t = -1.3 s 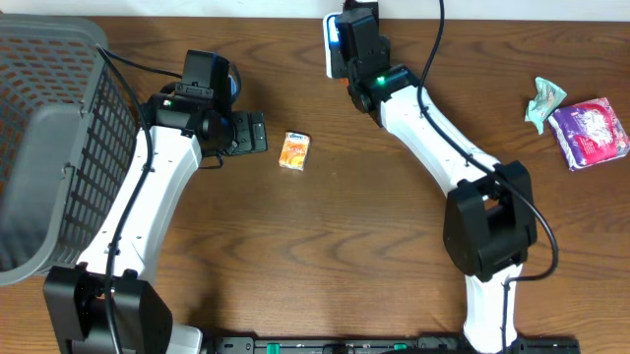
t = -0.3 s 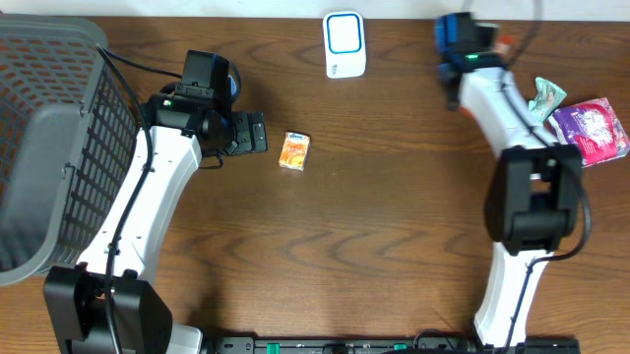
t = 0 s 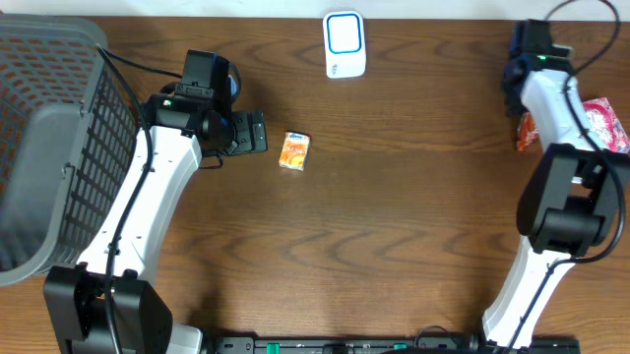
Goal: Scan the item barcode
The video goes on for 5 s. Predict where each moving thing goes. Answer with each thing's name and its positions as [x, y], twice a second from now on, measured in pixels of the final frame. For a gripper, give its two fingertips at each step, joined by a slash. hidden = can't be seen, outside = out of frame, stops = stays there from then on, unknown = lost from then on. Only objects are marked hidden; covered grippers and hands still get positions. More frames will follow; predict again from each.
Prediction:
small orange packet: [294, 150] [294, 150] [294, 150] [298, 150] [316, 149] [334, 148] [350, 149] [356, 151] [357, 157] [354, 160] [358, 150]
right gripper: [516, 102]/[557, 108] [439, 109]/[476, 115] [362, 116]/[394, 122] [304, 123]/[330, 130] [323, 129]/[336, 138] [341, 134]/[343, 147] [356, 140]/[351, 154] [362, 142]/[357, 156] [362, 148]/[358, 162] [360, 150]/[355, 165] [363, 143]/[358, 156]

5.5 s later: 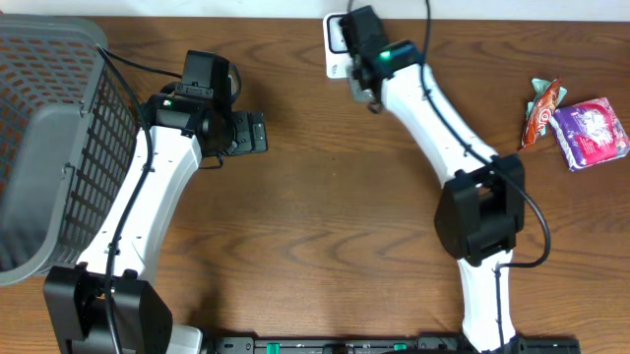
small orange packet: hidden hidden hidden hidden hidden [524, 126] [520, 132] [518, 137] [517, 136] [512, 122] [509, 112]
right gripper: [354, 79]/[376, 75] [345, 56]/[366, 52] [355, 54]/[377, 50] [419, 70]/[442, 68] [475, 87]/[499, 88] [508, 103]/[534, 106] [508, 99]/[555, 103] [501, 104]/[563, 107] [500, 126]/[551, 125] [497, 123]/[537, 120] [493, 117]/[539, 115]

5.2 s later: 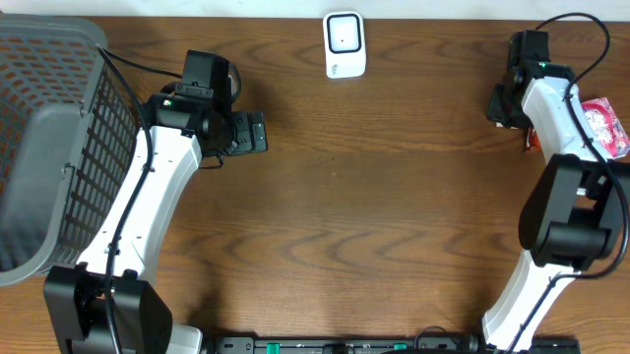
right gripper: [492, 117]/[543, 116] [517, 113]/[576, 133] [463, 186]/[527, 201] [459, 228]/[527, 236] [459, 220]/[523, 228] [451, 201]/[506, 208] [443, 200]/[493, 201] [443, 200]/[495, 199] [442, 204]/[501, 196] [446, 203]/[505, 196] [448, 203]/[507, 197]

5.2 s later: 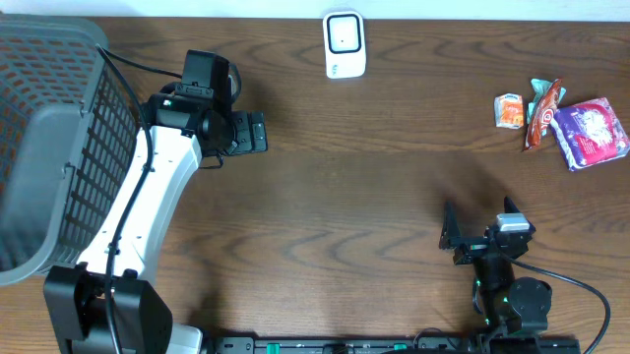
left gripper: [177, 134]/[258, 133] [177, 134]/[258, 133] [176, 139]/[256, 138] [174, 146]/[253, 144] [175, 195]/[244, 192] [175, 208]/[241, 212] [182, 197]/[239, 204] [175, 198]/[232, 202] [169, 198]/[225, 200] stops

